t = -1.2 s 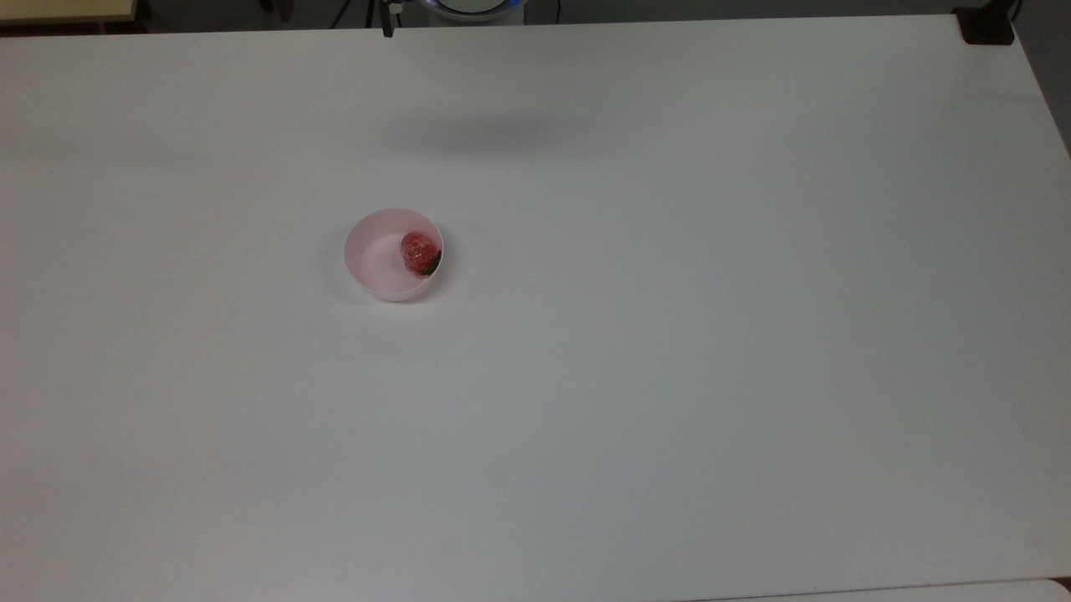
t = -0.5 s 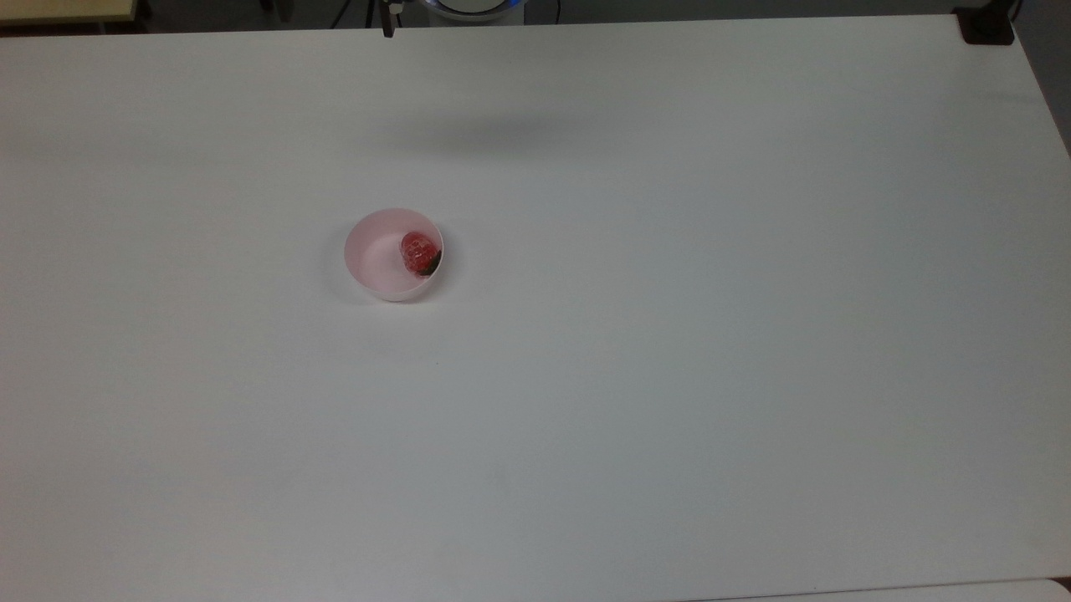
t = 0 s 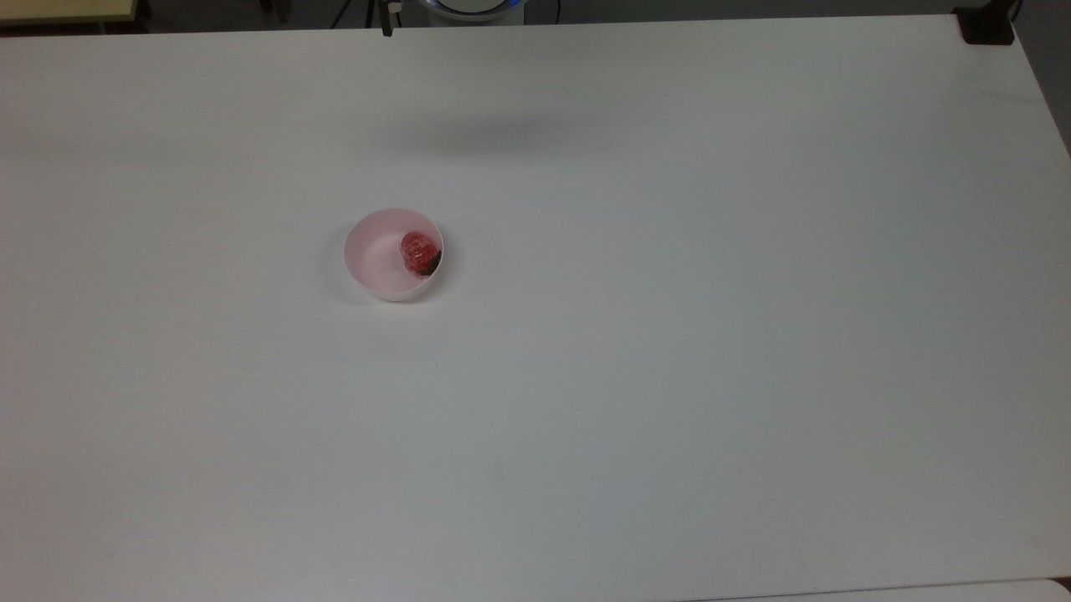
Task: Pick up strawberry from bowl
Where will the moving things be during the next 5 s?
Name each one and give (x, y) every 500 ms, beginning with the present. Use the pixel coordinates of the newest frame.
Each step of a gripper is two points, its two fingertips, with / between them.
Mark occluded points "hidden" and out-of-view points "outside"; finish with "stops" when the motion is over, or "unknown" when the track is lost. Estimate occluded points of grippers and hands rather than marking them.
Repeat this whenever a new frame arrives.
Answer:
red strawberry: (420, 254) (420, 254) (420, 254) (420, 254) (421, 254) (418, 257) (393, 245) (311, 209) (202, 192) (174, 222) (168, 234)
gripper: (289, 19)/(384, 29) (279, 73)/(370, 63) (296, 200)/(371, 188) (347, 247)/(405, 225) (382, 256)/(435, 231) (391, 266)/(428, 249) (392, 262)/(419, 251) (299, 205)/(332, 196) (172, 198)/(205, 195) (165, 226)/(199, 223) (122, 199)/(201, 208)

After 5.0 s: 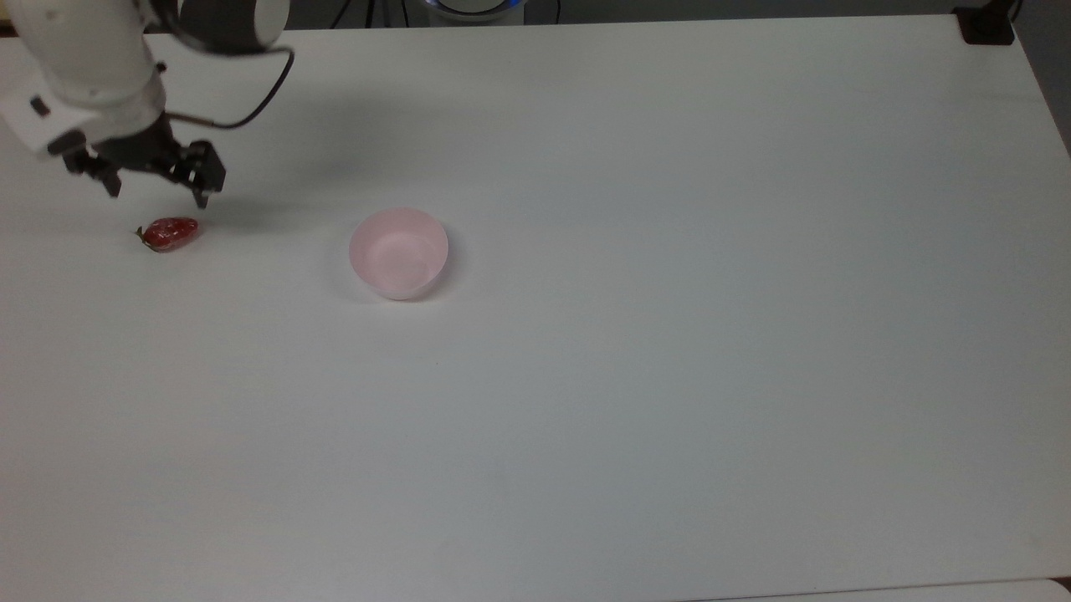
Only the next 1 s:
gripper: (123, 193)/(203, 203) (245, 58)/(335, 73) (341, 61)/(432, 69)

